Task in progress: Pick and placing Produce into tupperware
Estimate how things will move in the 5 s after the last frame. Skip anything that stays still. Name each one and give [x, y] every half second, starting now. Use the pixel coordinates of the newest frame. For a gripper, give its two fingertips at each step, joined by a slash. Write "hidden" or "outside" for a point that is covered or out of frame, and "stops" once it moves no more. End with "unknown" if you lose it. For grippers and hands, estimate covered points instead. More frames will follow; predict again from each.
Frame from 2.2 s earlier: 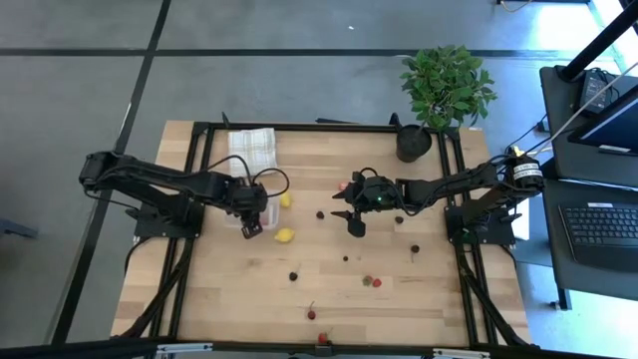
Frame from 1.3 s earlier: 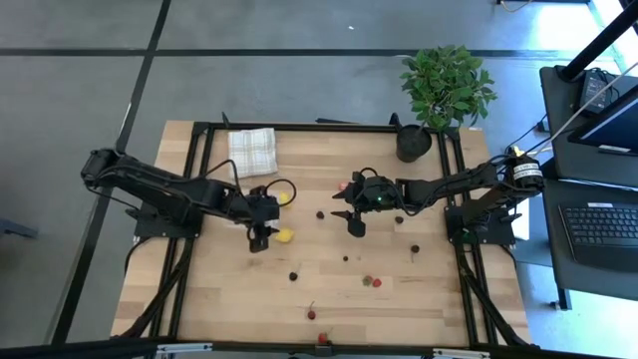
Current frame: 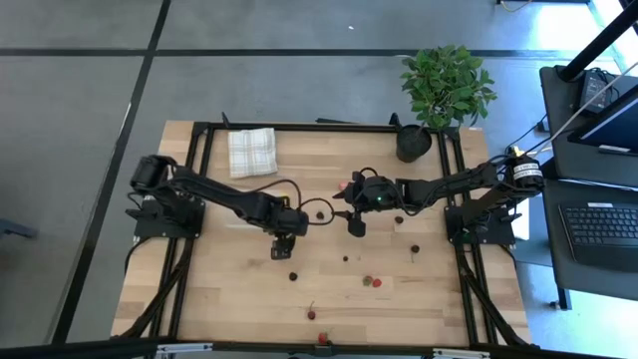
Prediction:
robot's left gripper: [290, 225]/[290, 241] [286, 223]/[288, 240] [285, 226]/[287, 241] [285, 226]/[287, 241] [283, 228]/[284, 244] [283, 231]/[283, 243] [283, 231]/[283, 243] [281, 219]/[280, 232] [256, 202]/[259, 214] [241, 203]/[245, 215] [241, 207]/[245, 219]

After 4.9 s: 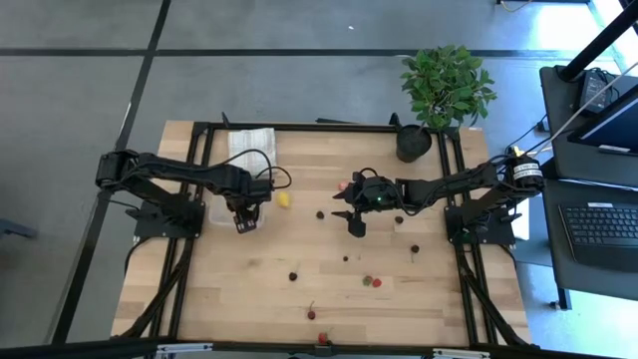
clear plastic container: [237, 206] [237, 206] [237, 206] [237, 206] [237, 206] [237, 206] [237, 206] [237, 206] [235, 206] [224, 206] [225, 206]
pink fruit: hidden hidden hidden hidden [235, 204] [235, 204] [234, 203] [234, 203] [233, 203] [228, 203] [222, 203]
small red fruit: hidden hidden hidden hidden hidden [256, 219] [256, 219] [256, 219] [254, 219] [240, 220] [242, 220]
robot's left gripper: [242, 207]/[245, 219] [241, 207]/[246, 219] [241, 207]/[246, 219] [242, 204]/[247, 217] [281, 182]/[285, 196] [292, 183]/[287, 203] [290, 173]/[286, 193] [291, 186]/[282, 205] [292, 191]/[282, 209] stops

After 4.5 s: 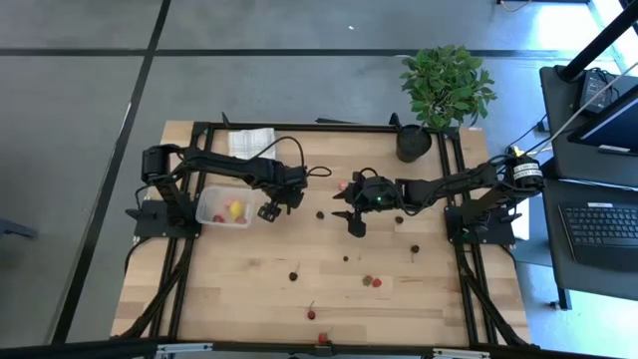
yellow lemon: [236, 209] [230, 209] [224, 208] stops
robot's left gripper: [289, 193]/[281, 209] [289, 194]/[280, 210] [288, 196]/[281, 209] [287, 197]/[282, 209] [289, 195]/[285, 206] [276, 191]/[274, 203] [254, 184]/[256, 197] [239, 195]/[242, 207] [237, 200]/[240, 212] [236, 204]/[240, 215] [235, 206]/[239, 217]

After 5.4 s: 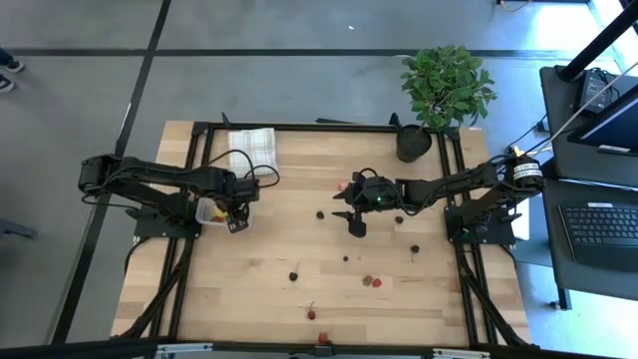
robot's left gripper: [236, 206]/[240, 217] [236, 206]/[240, 217] [236, 205]/[240, 218] [237, 205]/[241, 217] [244, 200]/[249, 213] [281, 220]/[279, 236] [296, 246]/[290, 262] [300, 267]/[294, 282] [300, 271]/[295, 286] stops

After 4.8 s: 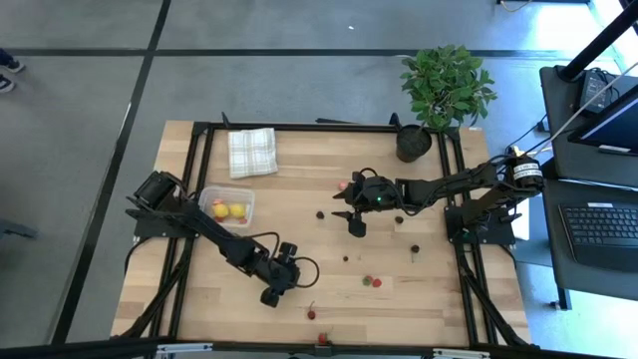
robot's left gripper: [299, 274]/[294, 286] [298, 276]/[295, 283] [288, 256]/[287, 263] [247, 211]/[249, 217] [233, 199]/[236, 205] [229, 209]/[232, 215] [230, 209]/[234, 217] [230, 209]/[233, 216] [236, 209]/[238, 214] [263, 209]/[264, 213] [291, 198]/[291, 213]

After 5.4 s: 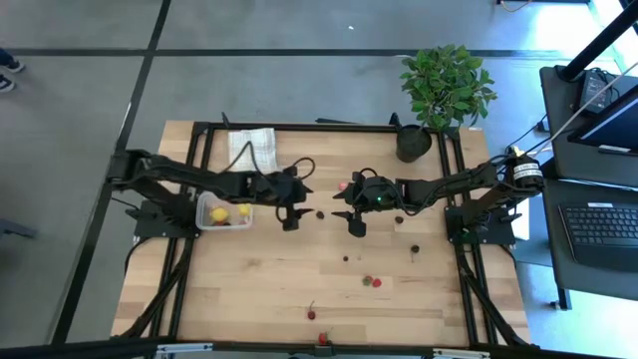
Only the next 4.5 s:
blackberry: [320, 214] [320, 214] [320, 214] [320, 214] [320, 214] [320, 214] [320, 214] hidden [257, 250] [258, 257]
robot's left gripper: [313, 194]/[314, 211] [324, 205]/[323, 221] [323, 209]/[323, 223] [323, 210]/[323, 221] [324, 211]/[323, 220] [324, 212]/[323, 218] [322, 211]/[321, 217] [283, 204]/[284, 209] [246, 198]/[246, 198] [246, 208]/[246, 210]
robot's right gripper: [332, 213]/[333, 199] [332, 213]/[333, 199] [332, 213]/[333, 198] [340, 205]/[342, 190] [368, 205]/[370, 190] [374, 206]/[375, 192] stops

